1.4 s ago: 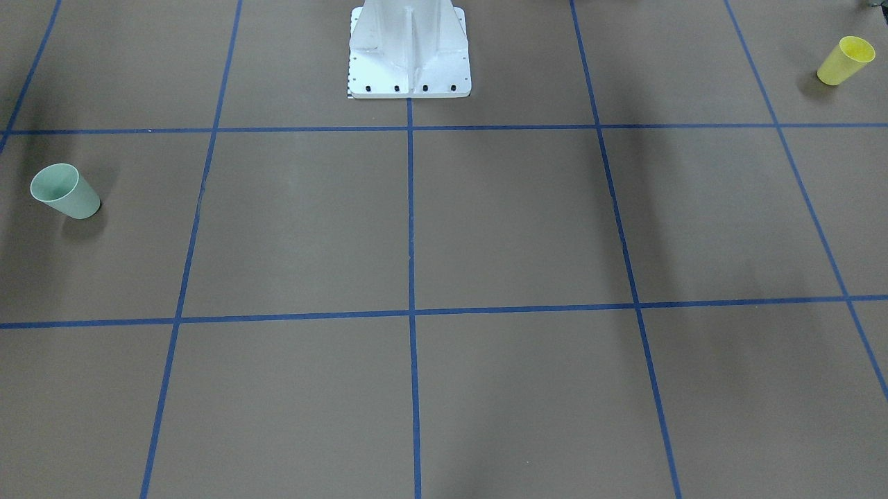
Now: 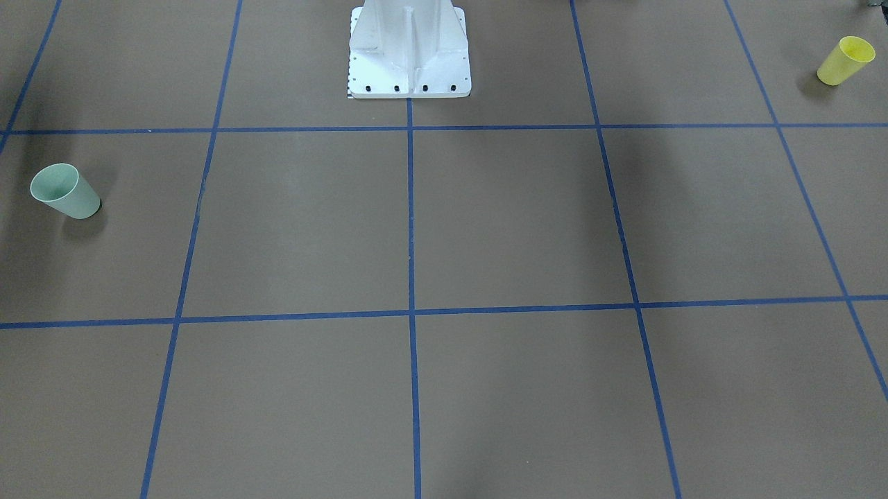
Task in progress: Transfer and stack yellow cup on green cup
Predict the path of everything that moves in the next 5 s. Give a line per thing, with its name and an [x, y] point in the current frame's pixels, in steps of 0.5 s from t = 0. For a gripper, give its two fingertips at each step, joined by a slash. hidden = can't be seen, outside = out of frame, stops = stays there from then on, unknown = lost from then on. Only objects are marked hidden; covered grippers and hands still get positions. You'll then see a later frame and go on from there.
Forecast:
robot's left gripper: outside outside outside outside outside outside outside outside outside [856, 55]/outside [835, 59]/[873, 78]

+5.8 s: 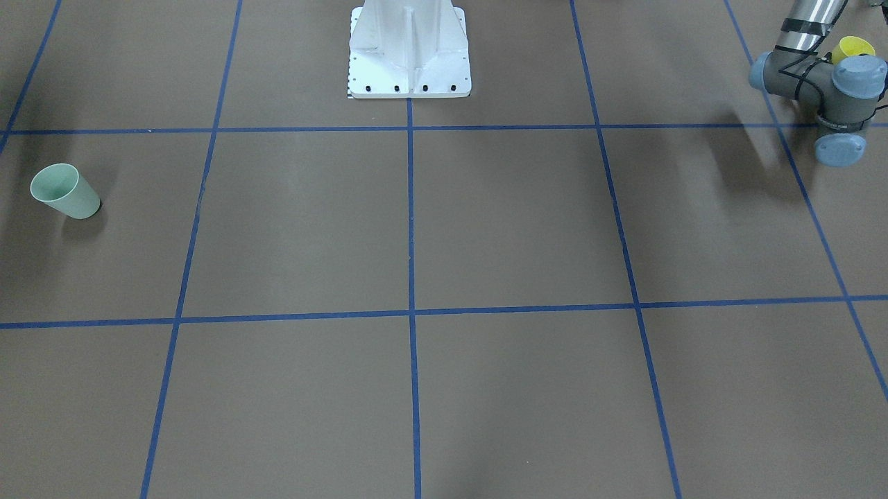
robot's left gripper: [827, 57]/[864, 71] [833, 51]/[869, 65] [833, 52]/[867, 64] [838, 52]/[863, 63] [865, 40]/outside outside outside outside outside outside outside

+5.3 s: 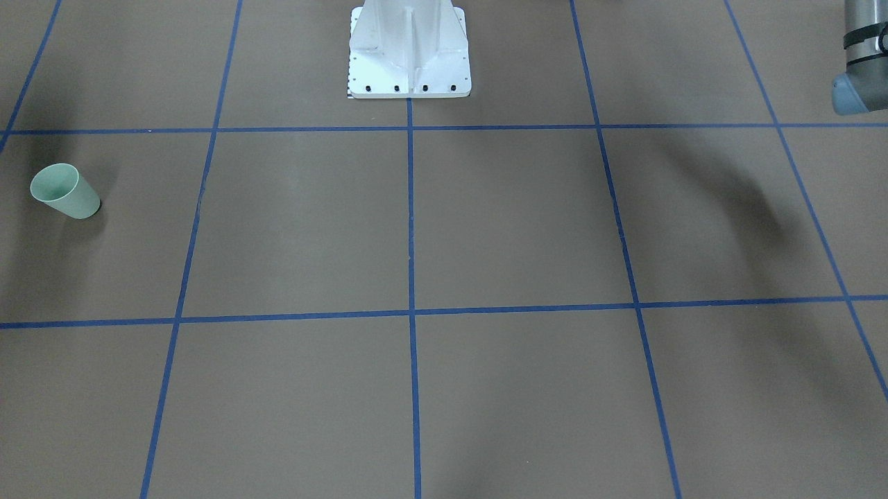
yellow cup: hidden hidden hidden hidden [659, 183] [553, 166] [488, 159] [456, 157] [443, 155] [439, 152] [435, 148]
robot's left gripper: outside outside [858, 264]/[811, 238] [762, 243]/[727, 206] [647, 218]/[628, 179] [537, 197]/[528, 161] [469, 194]/[461, 159] [443, 193]/[435, 157] [428, 186]/[421, 151] stops
robot's right gripper: outside outside outside outside outside [60, 208]/[3, 233] [210, 187]/[155, 207] [327, 159]/[274, 177] [391, 140]/[339, 157] [412, 137]/[360, 151] [418, 139]/[365, 151]

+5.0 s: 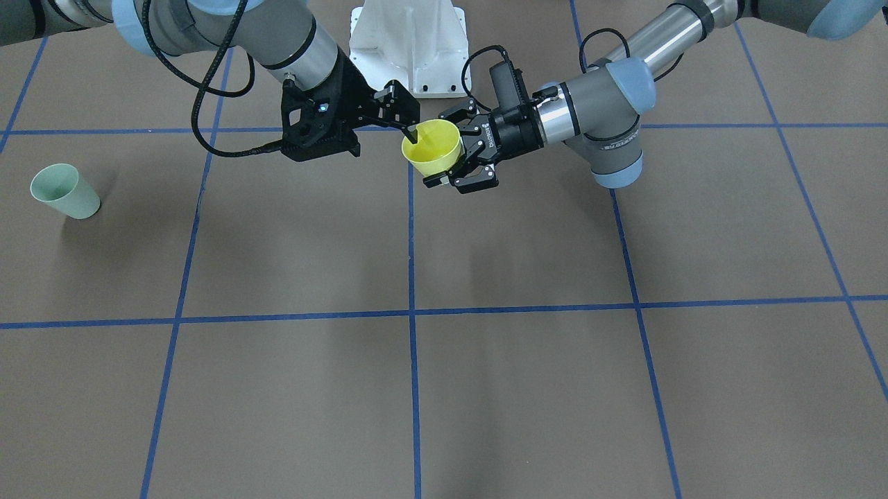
yellow cup: [434, 148] [432, 145] [430, 142] [427, 139] [416, 149] [398, 163] [333, 207] [188, 249] [96, 263] [33, 263] [0, 260]
robot's left gripper: [426, 182]/[419, 148] [419, 175]/[412, 142] [416, 173]/[409, 139] [416, 172]/[409, 138] [420, 177]/[411, 135] [428, 191]/[416, 145] [430, 196]/[417, 151] [435, 205]/[419, 160] [473, 252]/[447, 206] [571, 331]/[526, 288] [696, 380]/[635, 348]
robot's right gripper: [418, 140]/[366, 152] [424, 145]/[371, 155] [426, 145]/[376, 155] [411, 150]/[402, 152] [406, 154]/[403, 155] [386, 168]/[383, 169] [322, 211]/[320, 211] [183, 259]/[180, 259] [41, 275]/[37, 276] outside outside

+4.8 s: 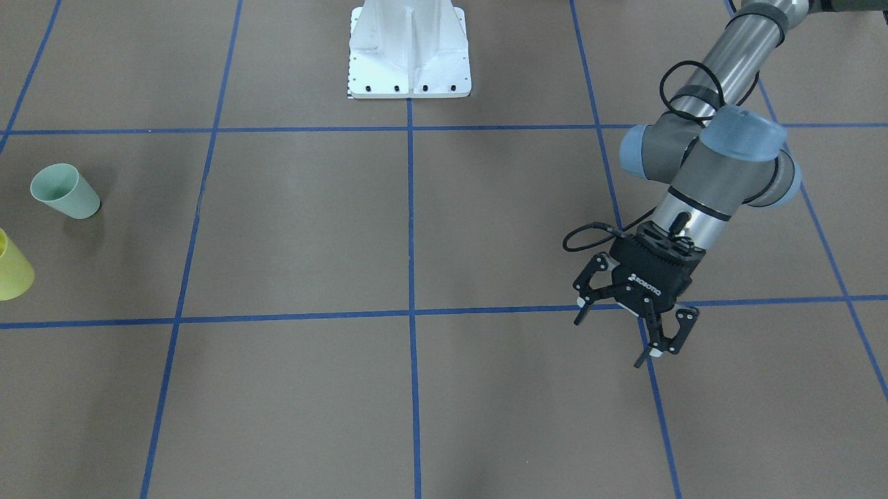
yellow cup: [0, 263] [0, 257] [0, 250] [0, 241] [1, 224] [1, 207] [7, 164] [20, 155] [35, 159] [38, 161] [41, 165]
robot's left gripper: [635, 362]/[581, 324] [755, 380]/[689, 352] outside/[815, 308] outside outside outside outside stops
robot's right gripper: outside outside outside outside outside outside outside [9, 148]/[7, 148] [18, 161]/[16, 161] stops

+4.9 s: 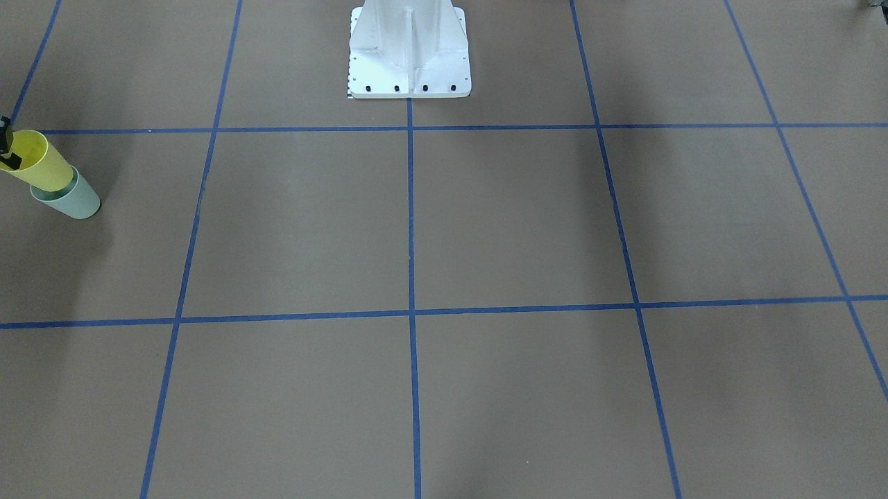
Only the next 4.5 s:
yellow cup: [39, 162] [48, 174] [57, 184] stops
robot's right gripper: [20, 163]/[17, 163] [35, 162]/outside [15, 164]/outside outside outside stops

